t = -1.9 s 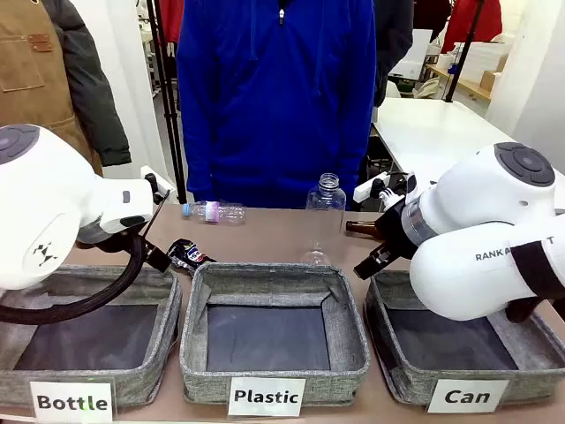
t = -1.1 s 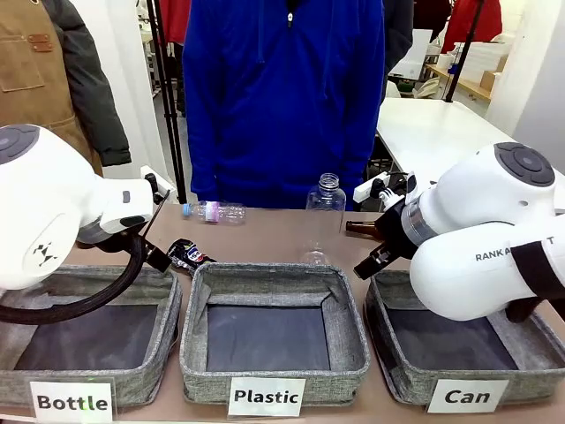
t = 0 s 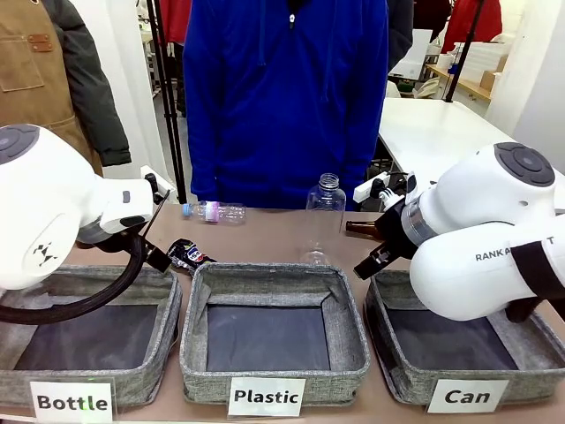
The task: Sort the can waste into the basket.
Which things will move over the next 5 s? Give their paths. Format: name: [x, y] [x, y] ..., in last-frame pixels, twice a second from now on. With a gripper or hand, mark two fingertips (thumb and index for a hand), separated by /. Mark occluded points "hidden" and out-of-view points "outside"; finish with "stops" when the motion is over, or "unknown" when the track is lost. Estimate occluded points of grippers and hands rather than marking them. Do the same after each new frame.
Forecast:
brown glass bottle: [387, 231] [387, 231] [387, 231] [387, 231] [387, 231] [387, 231] [346, 209] [310, 187] [277, 165] [194, 187] [109, 280]
hand on the left: outside outside outside outside outside outside [223, 210]/[215, 221] [239, 191]/[235, 207] [264, 160]/[267, 185] [209, 189]/[190, 205] [127, 267]/[88, 284]
hand on the right: outside outside outside outside [343, 188]/[346, 200] [355, 211]/[377, 237] [340, 194]/[349, 222] [316, 172]/[313, 202] [287, 146]/[270, 178] [304, 184]/[303, 201] outside
robot's left gripper: [166, 269]/[135, 248] [158, 265]/[124, 247] [52, 235]/[44, 235] outside outside/[1, 232] outside stops
robot's right gripper: [387, 250]/[358, 271] [406, 242]/[374, 256] [451, 222]/[435, 206] [498, 251]/[511, 213] [486, 262]/[496, 223] [489, 261]/[500, 221] [469, 248]/[459, 220] [524, 219]/[479, 215] outside/[523, 229] outside/[521, 224] [516, 223]/[479, 224]

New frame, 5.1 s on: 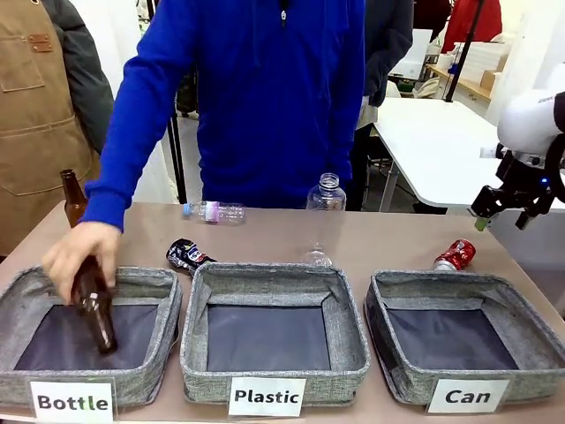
brown glass bottle: [93, 302] [96, 328] [89, 329] [69, 338] [52, 344] stops
large clear plastic bottle: [323, 223] [323, 223] [323, 223] [323, 223] [323, 223] [323, 223] [323, 223] [323, 223] [323, 223] [323, 223] [309, 208]
crushed red can: [454, 258] [454, 258] [454, 258] [454, 258] [454, 258] [454, 258] [454, 258] [455, 259] [456, 259] [459, 259] [491, 243]
hand on the left: [110, 284]/[68, 302] [111, 295]/[73, 320] [141, 239]/[102, 258] [189, 221]/[168, 235] [222, 208]/[215, 218] [204, 212]/[198, 222] outside outside outside outside outside
hand on the right: outside outside [343, 211]/[348, 221] outside outside outside outside outside outside [305, 192]/[352, 230] [299, 183]/[317, 224]
robot's right gripper: [518, 227]/[480, 227] [511, 228]/[476, 231] [481, 216]/[473, 235] [457, 224]/[481, 246] [460, 225]/[493, 247] [460, 236]/[498, 255] [439, 252]/[475, 271] [438, 257]/[468, 274] [448, 263]/[466, 272] [454, 266]/[465, 271] [471, 249]/[481, 256]

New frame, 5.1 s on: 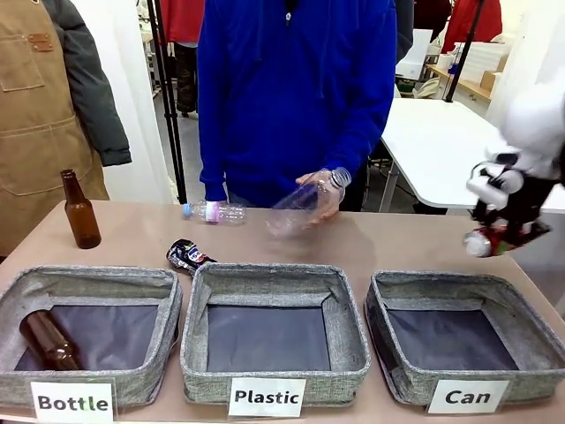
large clear plastic bottle: [306, 205] [292, 256] [278, 308] [274, 335] [275, 345] [275, 352] stops
crushed red can: [497, 239] [500, 256] [502, 273] [497, 295] [487, 319] [481, 334] stops
hand on the left: outside outside [222, 210]/[215, 221] outside outside outside outside outside outside outside [228, 195]/[220, 198]
hand on the right: [298, 181]/[310, 223] [302, 196]/[307, 242] [306, 211]/[304, 262] [306, 212]/[298, 249] [305, 204]/[289, 216] [305, 186]/[291, 192] [321, 213]/[327, 223] [316, 211]/[322, 221] [302, 204]/[307, 215] [253, 178]/[252, 191] [246, 175]/[248, 188]
robot's left gripper: outside outside outside outside outside outside outside outside outside outside outside/[4, 265]
robot's right gripper: [485, 245]/[495, 252] [513, 262]/[523, 273] [491, 286]/[499, 298] [494, 278]/[509, 301] [496, 264]/[515, 301] [481, 249]/[492, 258] [461, 222]/[472, 193] [454, 214]/[466, 182] stops

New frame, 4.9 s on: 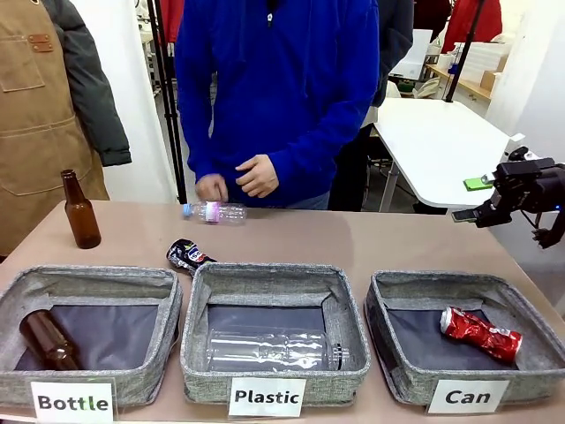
brown glass bottle: [80, 211] [80, 211] [80, 211] [80, 211] [80, 211] [80, 211] [80, 211] [80, 211] [80, 211] [80, 211] [94, 213]
small plastic bottle with blue cap: [215, 212] [215, 212] [220, 207] [234, 196] [247, 216] [273, 300] [270, 307] [268, 314] [266, 319] stops
hand on the left: [225, 200]/[216, 202] [234, 199]/[224, 206] [235, 209]/[228, 223] [237, 183]/[247, 205] [245, 204]/[258, 230] [245, 222]/[253, 266] outside outside outside outside outside
hand on the right: [237, 168]/[237, 182] [278, 197]/[283, 208] [298, 210]/[305, 219] [305, 211]/[310, 220] [310, 212]/[316, 221] [320, 214]/[326, 223] outside outside outside outside outside
robot's left gripper: outside [98, 202]/[87, 229] [121, 199]/[102, 223] [158, 193]/[128, 215] [97, 182]/[78, 213] outside [29, 222]/[25, 248] [98, 204]/[76, 229] [176, 204]/[140, 217] [207, 215]/[167, 222] [201, 224]/[159, 224]

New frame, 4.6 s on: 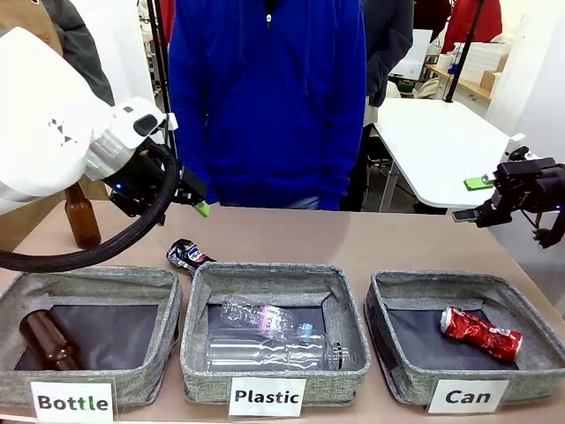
brown glass bottle: [80, 211] [97, 213] [114, 215] [131, 217] [148, 218] [165, 220] [172, 232] [141, 283] [115, 325] [109, 329] [94, 336]
hand on the left: outside outside outside outside outside outside [189, 232]/[161, 252] [161, 277]/[139, 301] [140, 305]/[122, 331] [156, 258]/[139, 275] [207, 199]/[199, 209]
robot's left gripper: [207, 213]/[167, 221] [202, 225]/[160, 223] [188, 230]/[148, 231] [155, 246]/[116, 247] [155, 246]/[116, 247] [141, 260]/[102, 260] outside outside outside outside [56, 202]/[19, 208]

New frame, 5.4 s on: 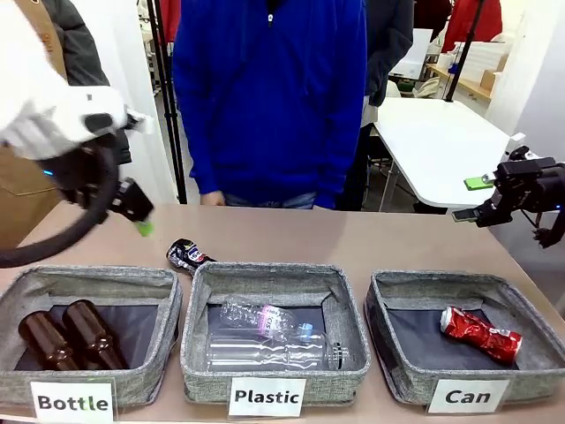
robot's left gripper: [147, 232]/[108, 220] [204, 248]/[169, 234] [212, 242]/[177, 230] [213, 242]/[186, 222] [186, 231]/[192, 201] [189, 251]/[220, 229] [190, 261]/[221, 239] [185, 276]/[214, 256] [189, 274]/[217, 255] [190, 275]/[206, 264] [196, 267]/[198, 266]

